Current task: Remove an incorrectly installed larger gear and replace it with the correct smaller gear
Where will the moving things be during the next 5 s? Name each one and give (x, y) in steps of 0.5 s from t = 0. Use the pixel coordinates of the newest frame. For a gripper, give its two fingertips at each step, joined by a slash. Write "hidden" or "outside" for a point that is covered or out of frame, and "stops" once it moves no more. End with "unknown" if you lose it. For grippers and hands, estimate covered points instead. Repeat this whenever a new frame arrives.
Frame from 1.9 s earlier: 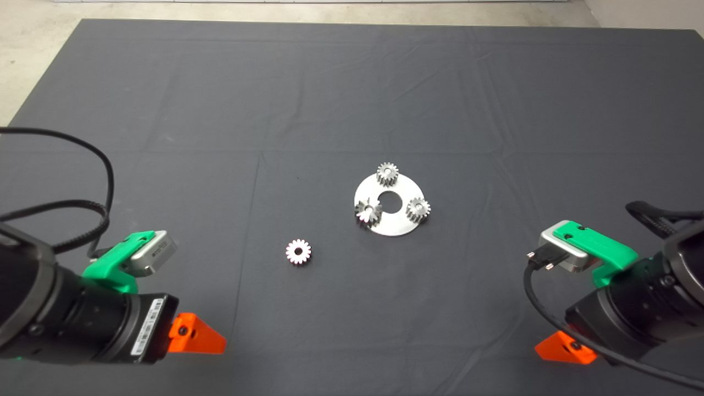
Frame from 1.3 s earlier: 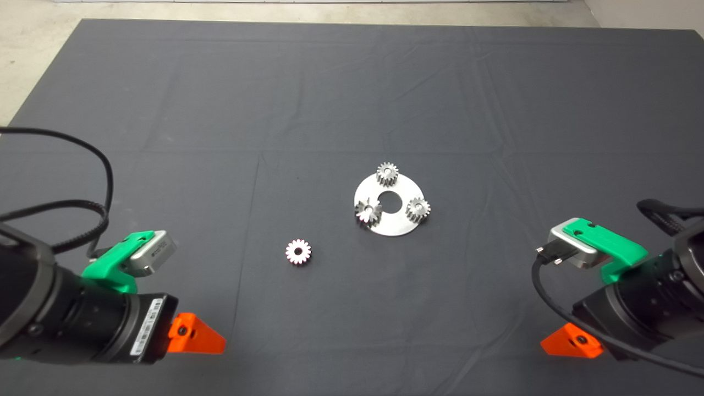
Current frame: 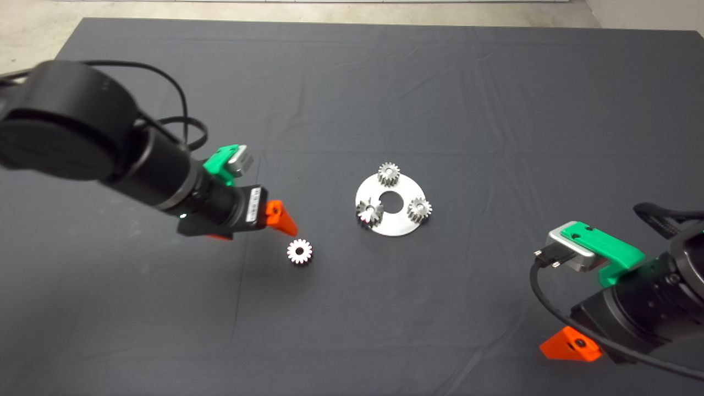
left gripper: (296, 233)/(231, 239) (376, 210)/(311, 210) (389, 206)/(324, 204) (400, 209)/(334, 203) (405, 217)/(339, 209) (400, 229)/(338, 224) (397, 222)/(336, 217) (394, 220)/(335, 215) (392, 218)/(334, 213) (390, 215)/(333, 210) (387, 215)/(336, 209)

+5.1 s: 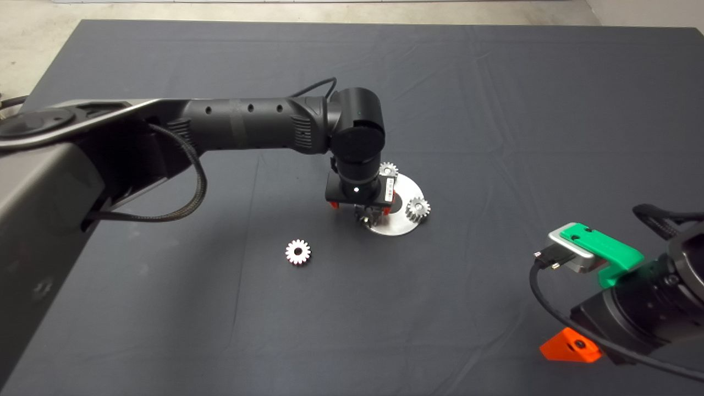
larger metal gear: (368, 212) (368, 212) (368, 212) (368, 212) (368, 212) (368, 212) (368, 212) (368, 212) (366, 209) (363, 206) (357, 201)
left gripper: (386, 215)/(337, 209) (384, 213)/(336, 209) (383, 213)/(337, 208) (383, 215)/(341, 211) (383, 220)/(345, 216) (383, 220)/(349, 217) (383, 220)/(351, 217) (382, 219)/(352, 216) (381, 216)/(351, 212) (379, 212)/(348, 208) (373, 206)/(342, 202)

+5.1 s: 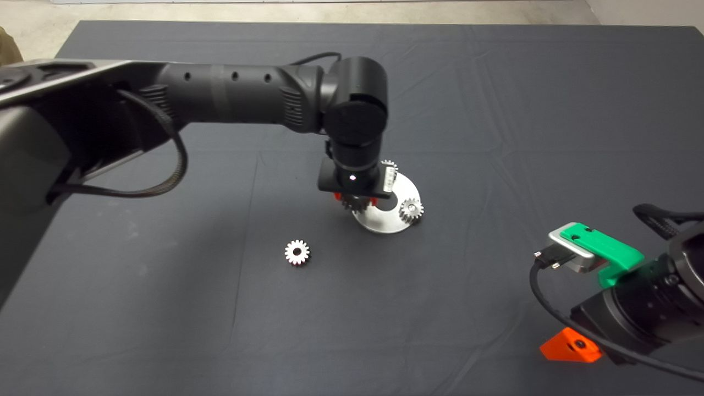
larger metal gear: (355, 199) (320, 192) (286, 180) (282, 184) (284, 191) (284, 195) (284, 199) (286, 201) (287, 201) (287, 201) hidden
left gripper: (372, 205)/(340, 200) (337, 195)/(305, 191) (303, 184)/(271, 180) (298, 188)/(266, 184) (300, 196)/(268, 192) (300, 200)/(268, 197) (299, 205)/(268, 201) (302, 206)/(269, 203) (306, 207)/(269, 204) (306, 214)/(263, 210) (308, 232)/(257, 228)

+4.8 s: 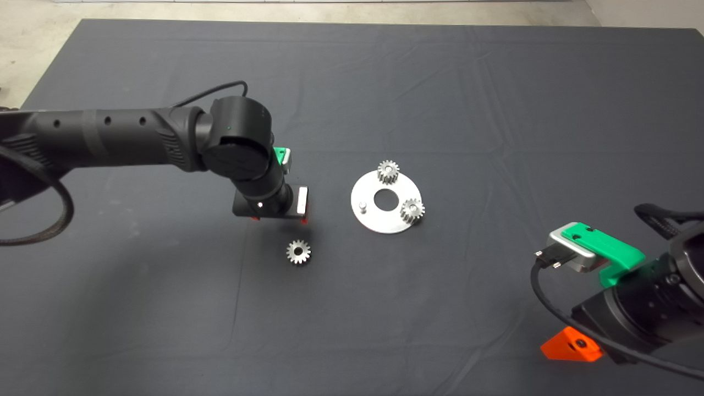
left gripper: (305, 224)/(256, 222) (313, 244)/(257, 238) (318, 249)/(261, 242) (315, 245)/(259, 241) (314, 246)/(257, 244) (317, 253)/(260, 250) (321, 260)/(265, 256) (323, 263)/(268, 261) (326, 267)/(271, 265) (311, 275)/(257, 270) (316, 268)/(263, 264)

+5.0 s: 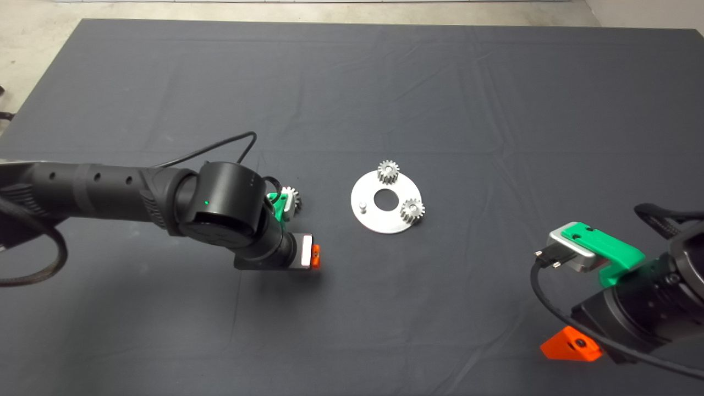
left gripper: (316, 268)/(263, 264) (318, 269)/(267, 264) (325, 263)/(274, 257) (325, 258)/(277, 253) (320, 257)/(280, 251) (315, 256)/(283, 251) stops

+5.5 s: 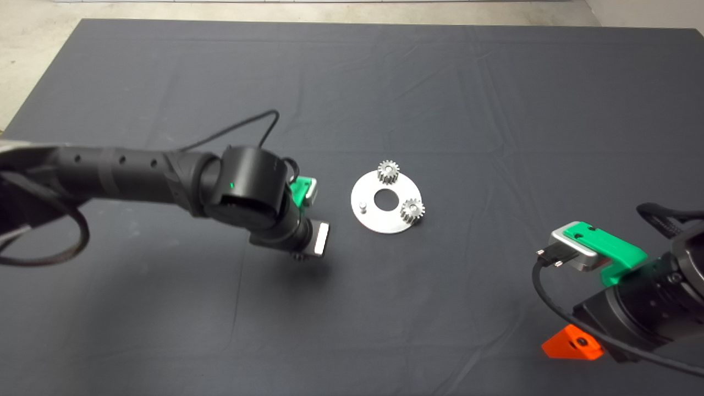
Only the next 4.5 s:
smaller metal gear: (299, 248) (332, 219) (349, 202) (350, 194) (350, 193) (350, 193) (351, 195) (352, 197) (357, 198) (359, 198)
left gripper: (312, 251)/(286, 245) (345, 223)/(319, 217) (362, 204)/(336, 200) (364, 196)/(337, 193) (364, 196)/(337, 192) (364, 195)/(337, 191) (365, 197)/(338, 194) (366, 199)/(339, 196) (371, 200)/(344, 197) (373, 200)/(345, 197)
right gripper: (543, 350)/(595, 353) (543, 350)/(595, 353) (543, 350)/(595, 353) (543, 339)/(595, 341) (545, 319)/(599, 313) (553, 306)/(609, 295) (567, 302)/(623, 289) stops

